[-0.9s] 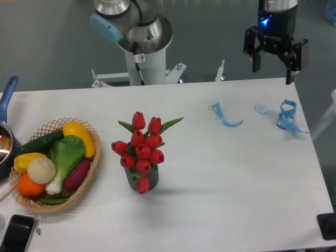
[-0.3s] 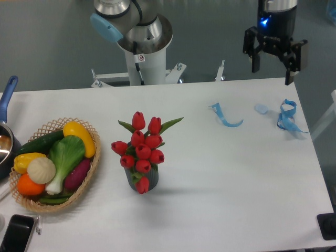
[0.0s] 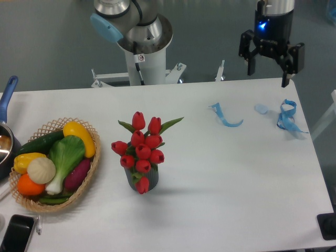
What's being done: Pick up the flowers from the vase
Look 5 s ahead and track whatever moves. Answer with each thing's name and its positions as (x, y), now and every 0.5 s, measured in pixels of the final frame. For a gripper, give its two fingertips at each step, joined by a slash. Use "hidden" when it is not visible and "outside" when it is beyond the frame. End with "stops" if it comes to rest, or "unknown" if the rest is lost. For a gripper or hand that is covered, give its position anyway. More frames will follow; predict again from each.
gripper: (283, 85)/(251, 74) (266, 92)/(234, 82) (225, 112)/(195, 99) (200, 130)/(172, 114) (172, 149)/(147, 130) (160, 153)/(136, 132) (159, 158)/(135, 137) (159, 164)/(134, 143) (158, 166)/(134, 145) (151, 166)/(136, 152) (149, 164)/(137, 153)

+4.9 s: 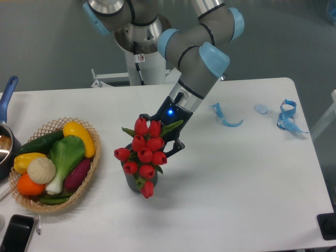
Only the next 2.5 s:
red tulip bouquet: (144, 155) (145, 145) (146, 135) (154, 123) (173, 113) (213, 106)
gripper: (149, 164)/(137, 154) (146, 159)/(135, 149) (147, 146)/(134, 137) (156, 138)/(140, 129) (169, 131)/(152, 122) (196, 122)/(177, 113)

